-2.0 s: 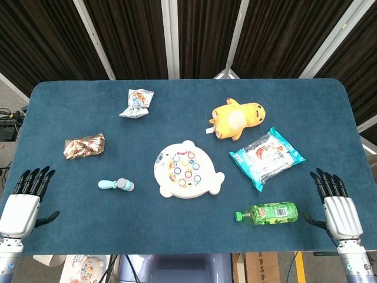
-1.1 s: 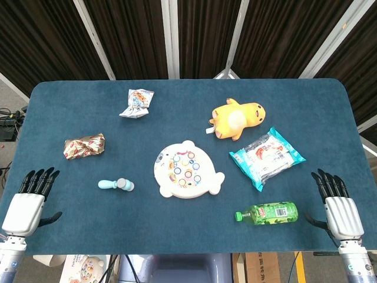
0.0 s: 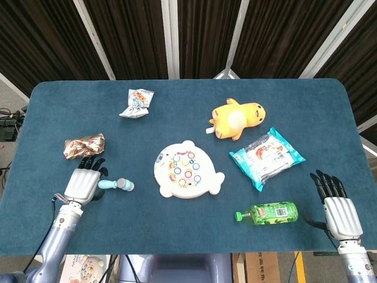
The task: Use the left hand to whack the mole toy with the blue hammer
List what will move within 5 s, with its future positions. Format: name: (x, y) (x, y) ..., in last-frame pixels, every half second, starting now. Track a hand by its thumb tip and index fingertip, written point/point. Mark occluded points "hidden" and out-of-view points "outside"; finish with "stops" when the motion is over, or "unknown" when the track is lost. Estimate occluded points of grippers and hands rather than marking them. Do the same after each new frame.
light blue toy hammer: (117, 185) (117, 185) (117, 185) (117, 185) (117, 185) (117, 183) (119, 180) (124, 176) (132, 168) (143, 157) (158, 153)
left hand: (104, 190)/(108, 174) (115, 187)/(118, 175) (118, 187)/(120, 175) (119, 188)/(122, 176) (120, 188)/(123, 177) (120, 187)/(122, 176) (121, 184)/(123, 175) (126, 181)/(129, 173) (134, 174)/(137, 164) (145, 162)/(149, 152) (159, 159)/(164, 148)

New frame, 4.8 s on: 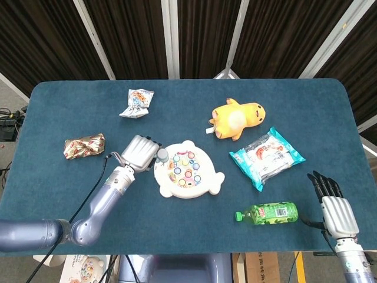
light blue toy hammer: (154, 153) (164, 153) (166, 154) (169, 155) (175, 155) (176, 157) (176, 157) (160, 157) (128, 169) (116, 179) (120, 182)
left hand: (155, 159)/(160, 147) (164, 159)/(170, 148) (167, 160)/(172, 149) (170, 160)/(175, 150) (176, 161)/(181, 151) (177, 163)/(182, 153) (176, 162)/(182, 152) (161, 163)/(166, 152) (130, 176)/(135, 164) (118, 186)/(123, 175) (123, 189)/(127, 178)

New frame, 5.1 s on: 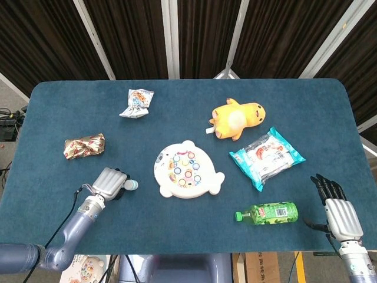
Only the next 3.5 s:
left hand: (124, 189)/(128, 179) (123, 190)/(128, 178) (120, 189)/(125, 175) (118, 188)/(125, 170) (119, 186)/(125, 166) (119, 184)/(124, 163) (118, 183)/(123, 161) (116, 185)/(121, 160)

